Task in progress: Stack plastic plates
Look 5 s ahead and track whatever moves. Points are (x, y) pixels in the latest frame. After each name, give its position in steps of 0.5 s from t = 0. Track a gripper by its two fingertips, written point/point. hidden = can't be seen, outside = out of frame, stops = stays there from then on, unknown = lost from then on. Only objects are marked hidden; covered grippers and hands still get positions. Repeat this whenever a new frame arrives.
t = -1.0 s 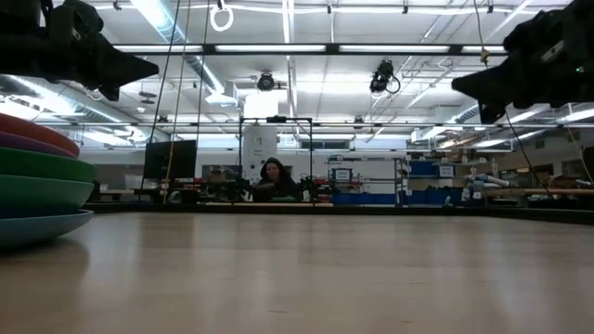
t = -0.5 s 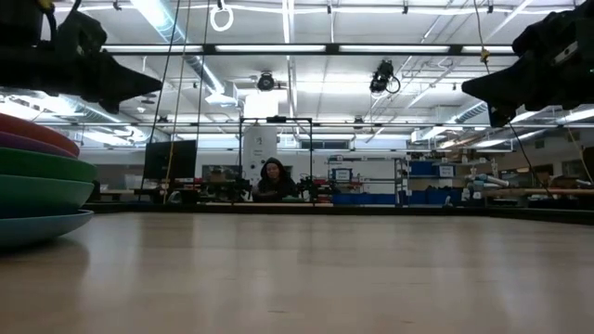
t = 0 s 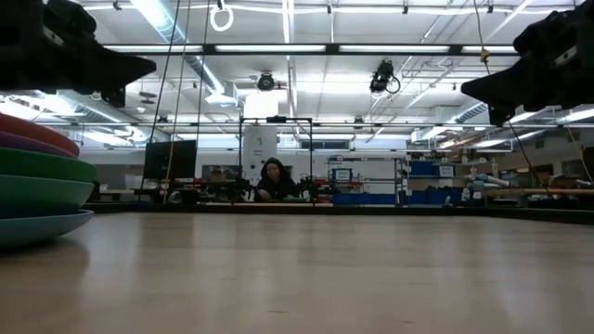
robot's right gripper: (462, 88)/(460, 89) (455, 109)/(454, 110) stops

